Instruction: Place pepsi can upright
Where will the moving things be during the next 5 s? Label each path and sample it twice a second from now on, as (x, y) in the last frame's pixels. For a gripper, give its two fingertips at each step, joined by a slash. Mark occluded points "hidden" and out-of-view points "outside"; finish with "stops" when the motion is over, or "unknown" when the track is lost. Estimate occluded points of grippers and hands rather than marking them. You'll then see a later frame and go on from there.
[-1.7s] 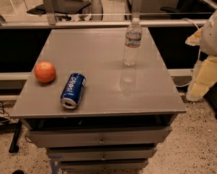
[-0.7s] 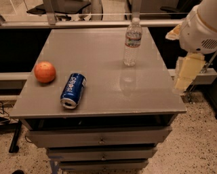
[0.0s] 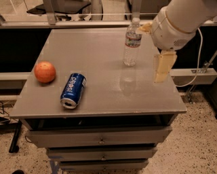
blue pepsi can: (74, 90) (74, 90) (74, 90) (74, 90) (74, 90) (74, 90) (74, 90) (73, 90) (73, 89) (73, 82) (77, 63)
robot gripper: (136, 31)/(158, 84) (115, 36)/(145, 86) (99, 40)/(134, 86) (84, 43)/(125, 86) (69, 47)/(116, 85) (53, 60)/(104, 84) (46, 76)/(101, 87) (49, 86)/(98, 91) (55, 87)/(89, 91) (60, 83)/(84, 85) (65, 61)/(86, 71)

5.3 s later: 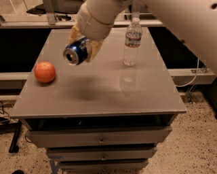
blue pepsi can: (81, 50) (86, 51) (92, 56) (92, 57) (93, 63) (92, 59) (91, 56) (92, 60) (92, 65) (93, 70) (94, 72)
robot gripper: (70, 46)/(88, 62) (76, 44)/(87, 64) (89, 47)/(92, 70) (89, 48)/(91, 71) (92, 53)/(90, 75) (92, 51)/(86, 71) (93, 49)/(82, 66) (94, 53)/(84, 70) (95, 57)/(86, 75) (95, 62)/(87, 80) (96, 64)/(88, 81)

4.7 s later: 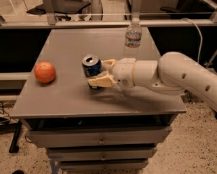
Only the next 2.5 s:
blue pepsi can: (94, 72) (95, 72) (96, 71) (98, 71) stops
robot gripper: (95, 64)/(88, 81) (96, 64)/(89, 81) (97, 64)/(90, 81) (110, 59)/(89, 95) (122, 62)/(96, 105) (131, 66)/(102, 111)

